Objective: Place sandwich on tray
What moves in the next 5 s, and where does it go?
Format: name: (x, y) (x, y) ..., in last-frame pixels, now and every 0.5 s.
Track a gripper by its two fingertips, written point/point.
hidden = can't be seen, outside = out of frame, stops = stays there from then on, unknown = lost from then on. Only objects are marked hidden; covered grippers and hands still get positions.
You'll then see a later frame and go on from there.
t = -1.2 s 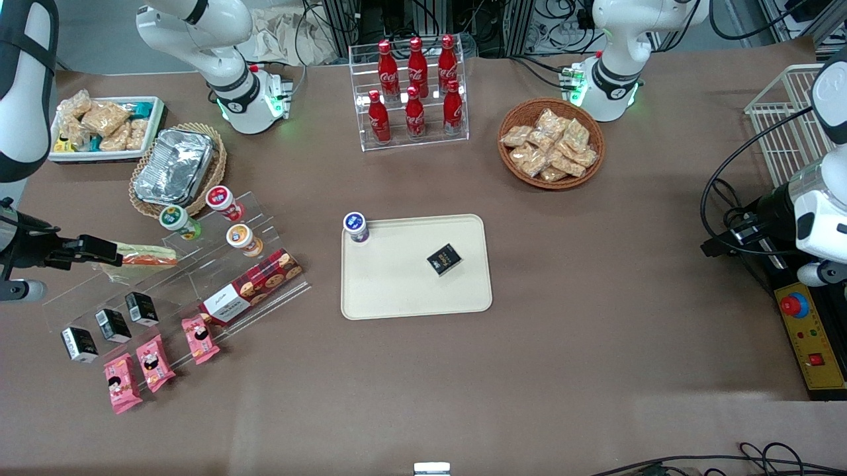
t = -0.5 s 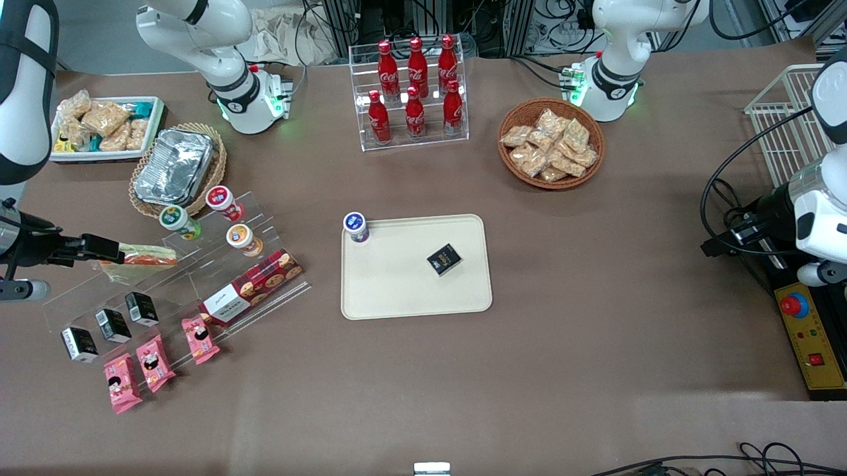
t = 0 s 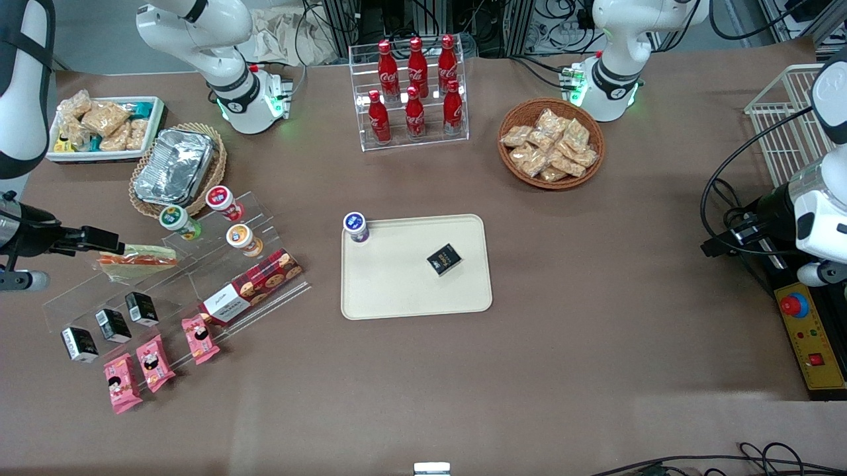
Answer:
wrapped triangular sandwich: (136, 260) (136, 260) (136, 260) (136, 260) (136, 260) (136, 260) (136, 260) (134, 262) (129, 264) (124, 267) (106, 273)
gripper: (77, 251)/(121, 249) (85, 243)/(125, 246) (97, 217)/(128, 236) (83, 214)/(114, 235) (70, 215)/(101, 241) (82, 228)/(98, 259) (106, 234)/(118, 264) (113, 238)/(123, 264) (116, 247)/(120, 263) (108, 257)/(110, 263) (87, 267)/(90, 270)

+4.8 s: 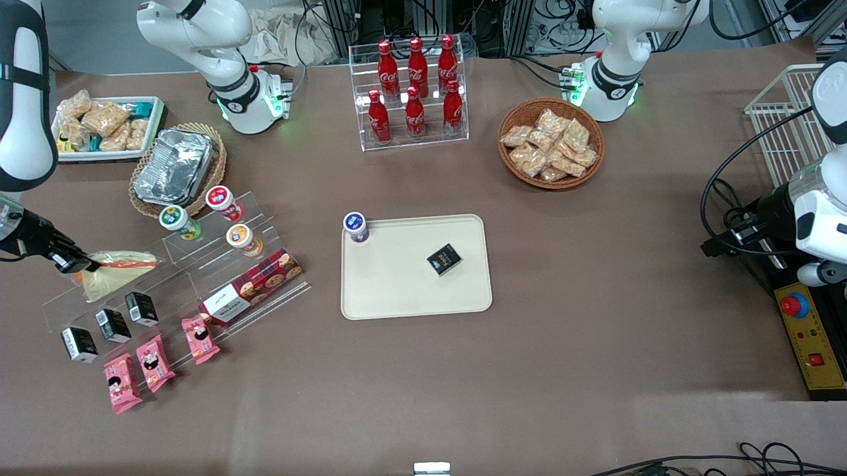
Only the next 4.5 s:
wrapped triangular sandwich: (114, 271) (95, 276) (112, 286) (226, 275) (332, 269) (401, 272) (404, 280) stops
gripper: (94, 264)/(96, 268) (74, 268)/(78, 270) (91, 279)/(96, 279) (201, 268)/(207, 265) (321, 250)/(325, 246) (390, 265)/(392, 261) (396, 276)/(398, 269) (392, 283)/(405, 255) (352, 271)/(380, 241) (253, 276)/(295, 253)

